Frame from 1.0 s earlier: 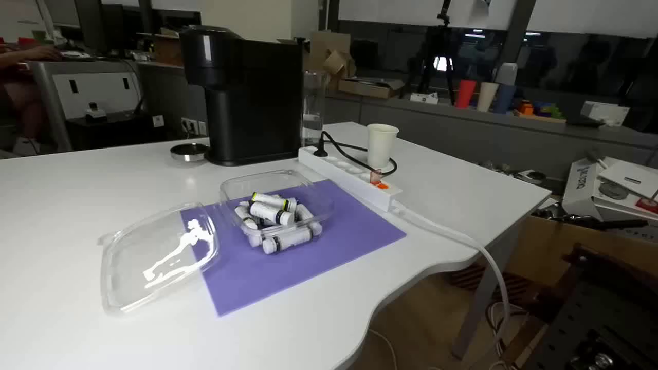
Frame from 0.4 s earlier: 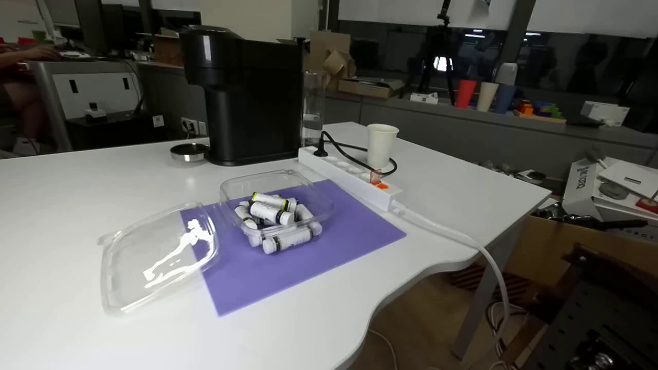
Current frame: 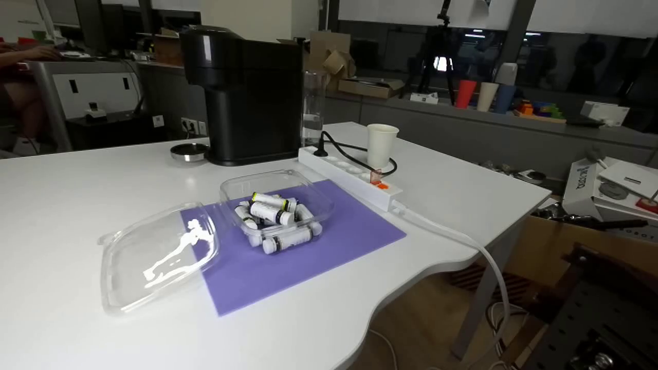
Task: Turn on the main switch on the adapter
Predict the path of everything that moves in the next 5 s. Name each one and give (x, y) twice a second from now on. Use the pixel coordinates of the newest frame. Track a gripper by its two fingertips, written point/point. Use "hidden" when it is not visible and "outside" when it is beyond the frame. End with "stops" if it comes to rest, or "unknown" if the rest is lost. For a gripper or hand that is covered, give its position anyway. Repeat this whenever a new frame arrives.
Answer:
gripper: outside outside outside/(373, 9) (444, 26)/(395, 30) (443, 52)/(409, 58) (422, 93)/(414, 95) (403, 116)/(403, 116) (399, 141)/(399, 141) (392, 156)/(391, 156) (387, 159)/(387, 159) (380, 161)/(380, 161)

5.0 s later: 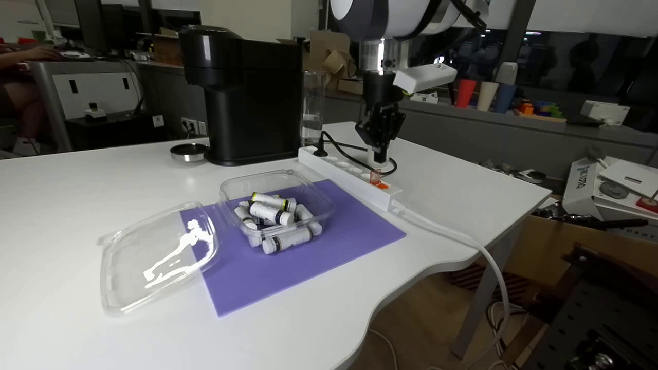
gripper: (380, 161)/(380, 161) (379, 169)/(379, 169) (385, 175)/(385, 175) (390, 177)/(390, 177) (388, 183)/(388, 183) (383, 180)/(383, 180) (383, 184)/(383, 184) (384, 184)/(384, 184) (385, 184)/(385, 184) (378, 179)/(378, 179) (373, 148)/(366, 153)

